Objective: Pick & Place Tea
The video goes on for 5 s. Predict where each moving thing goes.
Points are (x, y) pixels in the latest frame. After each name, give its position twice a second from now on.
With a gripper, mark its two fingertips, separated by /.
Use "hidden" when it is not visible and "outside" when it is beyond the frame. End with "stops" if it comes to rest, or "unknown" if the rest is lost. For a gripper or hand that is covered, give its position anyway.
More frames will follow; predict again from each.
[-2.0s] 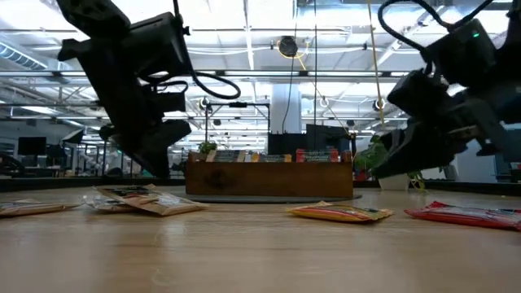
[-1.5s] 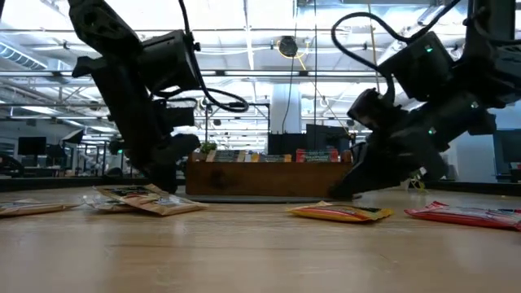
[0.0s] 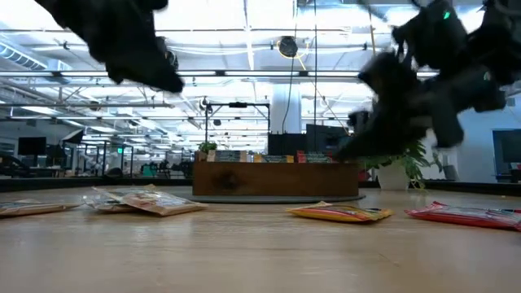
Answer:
red tea packet: (469, 216) (469, 216) (469, 216) (469, 216) (469, 216) (469, 216) (469, 216) (469, 216) (469, 216) (465, 215) (444, 213)
red tea packet: hidden hidden hidden hidden hidden hidden hidden hidden hidden (517, 230) (506, 227)
left gripper: (177, 93)/(182, 87) (182, 58)/(187, 53) (173, 113)/(180, 107) (197, 114)/(204, 108) (221, 114)/(228, 108) (245, 115)/(252, 108) (359, 77)/(364, 68) outside outside (519, 216)/(519, 210) (519, 216)/(519, 209)
right gripper: (337, 161)/(333, 156) (338, 109)/(334, 101) (339, 112)/(335, 103) (384, 86)/(379, 78) (429, 60)/(424, 53) (474, 34)/(469, 28) outside outside outside outside outside

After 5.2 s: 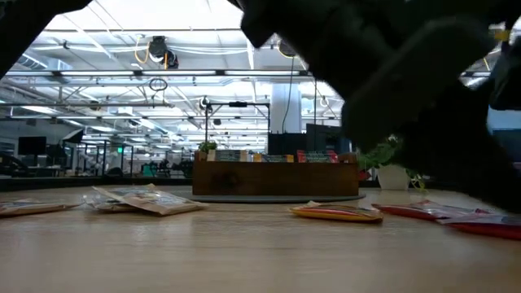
red tea packet: hidden hidden hidden (514, 208) (496, 200) (474, 203) (471, 210) (471, 212) (471, 212) (467, 212) (466, 212)
red tea packet: (498, 225) (498, 225) (498, 225) (489, 223) (477, 221) (472, 223) stops
left gripper: (519, 215)/(519, 208) (519, 161)/(519, 154) (519, 163)/(519, 156) (507, 189)/(515, 183) (513, 188)/(517, 181) (519, 169)/(519, 161) (505, 205)/(513, 196) (498, 224)/(511, 215) (499, 224)/(513, 215) stops
right gripper: outside outside outside outside (513, 194)/(464, 173) (510, 186)/(457, 166) (493, 186)/(447, 166) (489, 191)/(448, 168) (497, 198)/(455, 170) (497, 199)/(452, 171) (498, 197)/(448, 164)

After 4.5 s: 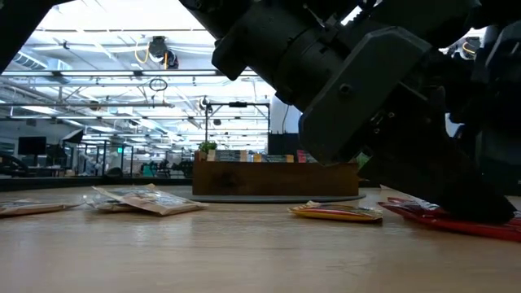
red tea packet: (467, 212) (466, 212) (478, 203) (475, 194) (407, 117) (345, 107) (323, 135) (321, 155) (319, 168) stops
left gripper: (502, 223)/(514, 214) (503, 224)/(515, 215) (445, 153)/(454, 145) (340, 151)/(352, 144) (254, 137)/(266, 129) (219, 151)/(232, 141) (212, 166)/(226, 156) (211, 168)/(225, 157) (210, 169)/(223, 159) (147, 68)/(156, 60) (109, 130)/(118, 124)
right gripper: (497, 199)/(452, 171) (498, 197)/(448, 164) (500, 195)/(475, 183) (494, 184)/(483, 180) (429, 104)/(422, 101) (361, 95)/(356, 92) (337, 127)/(332, 125) (333, 148)/(329, 145) (326, 140)/(320, 138) (307, 41)/(303, 37) (274, 77)/(270, 70)

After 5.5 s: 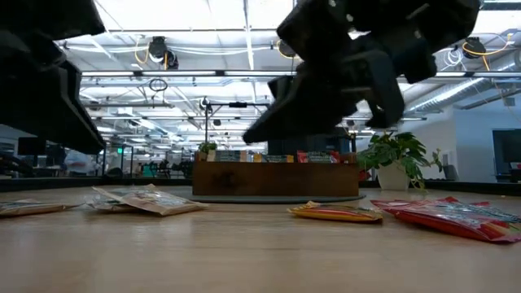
beige tea packet: (151, 200) (151, 200) (151, 200) (150, 200) (143, 197) (145, 189) (154, 176) (167, 140) (181, 108) (188, 127) (207, 118)
left gripper: (96, 155)/(105, 147) (117, 147)/(125, 142) (131, 177)/(140, 173) (132, 176)/(152, 169) (123, 180)/(149, 176) (127, 177)/(151, 173) (141, 168)/(155, 165) (158, 137)/(166, 132) (172, 107)/(180, 101) (179, 126)/(187, 120) (198, 118)/(206, 113)
right gripper: (247, 144)/(243, 138) (203, 168)/(197, 161) (213, 185)/(206, 178) (205, 178)/(198, 171) (170, 204)/(164, 195) (168, 200)/(162, 191) (188, 176)/(182, 168) (209, 135)/(203, 127) (220, 91)/(214, 81) (215, 82)/(213, 71) (216, 82)/(225, 63)

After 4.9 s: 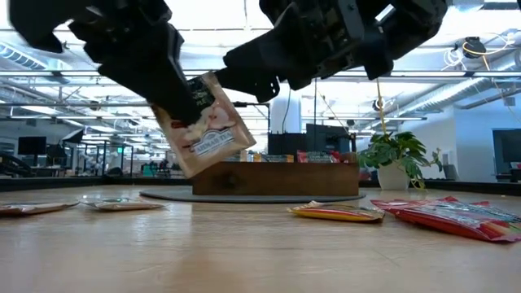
beige tea packet: (201, 124) (230, 98) (227, 100) (235, 97) (261, 85) (271, 92) (269, 111) (248, 129) (222, 141) (223, 141) (226, 159)
left gripper: (193, 124)/(200, 118) (221, 98)/(228, 92) (219, 99)/(226, 93) (197, 95)/(203, 90) (144, 82)/(150, 77) (132, 82)/(138, 76) (146, 90)/(153, 83) (153, 92)/(160, 85) stops
right gripper: (213, 82)/(224, 60) (225, 81)/(231, 72) (224, 83)/(227, 76) (235, 82)/(235, 76) (262, 74)/(261, 69) (272, 83)/(271, 78) (271, 102)/(271, 97) (250, 119)/(250, 114) (223, 130)/(223, 126) (225, 132)/(225, 128) (227, 149)/(228, 145)

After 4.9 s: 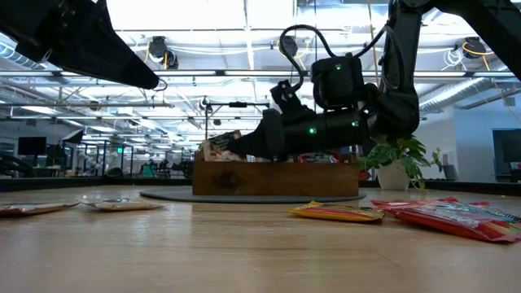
red tea packet: (425, 208) (425, 208) (425, 208) (425, 208) (425, 208) (435, 209) (444, 209) stops
red tea packet: (462, 220) (462, 220) (462, 220) (462, 220) (462, 220) (470, 221) (476, 222) stops
beige tea packet: (225, 157) (226, 165) stops
yellow tea packet: (336, 212) (336, 212) (336, 212) (336, 212) (336, 212) (348, 209) (348, 200) (338, 194) (336, 194) (336, 191) (330, 173)
left gripper: (153, 90)/(160, 82) (154, 90)/(161, 82) (159, 91)/(165, 85) (168, 98)/(175, 90) (287, 154)/(295, 146) (315, 187)/(324, 180) (330, 215)/(340, 207) (320, 215)/(330, 208) (318, 215)/(328, 207) (321, 213)/(330, 206) (305, 211)/(315, 204)
right gripper: (227, 149)/(227, 145) (225, 147)/(230, 144) (226, 130)/(230, 127) (289, 89)/(293, 83) (396, 128)/(363, 132) (386, 145)/(360, 147) (379, 161)/(359, 162) (378, 174)/(360, 168) (373, 184)/(360, 170) (361, 178)/(353, 167) (342, 162)/(337, 156)

